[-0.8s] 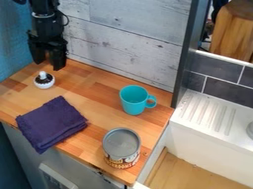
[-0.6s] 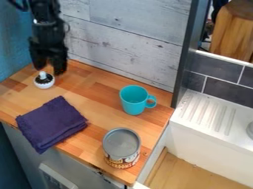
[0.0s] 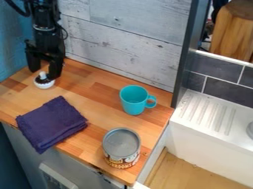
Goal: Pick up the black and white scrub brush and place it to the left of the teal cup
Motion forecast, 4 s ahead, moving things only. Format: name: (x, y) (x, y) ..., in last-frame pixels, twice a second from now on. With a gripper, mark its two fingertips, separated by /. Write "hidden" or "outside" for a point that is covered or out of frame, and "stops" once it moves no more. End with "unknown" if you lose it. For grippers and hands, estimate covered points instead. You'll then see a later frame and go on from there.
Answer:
black and white scrub brush: (44, 80) (44, 80) (46, 80) (52, 72) (78, 75) (91, 81) (91, 86) (91, 92) (91, 95)
black robot gripper: (35, 71)/(53, 79) (36, 74)/(53, 81) (41, 75)/(50, 79) (48, 68)/(53, 70) (75, 71)/(80, 74) (86, 70)/(93, 75) (85, 65)/(93, 71) (83, 59)/(94, 68) (82, 56)/(95, 66)

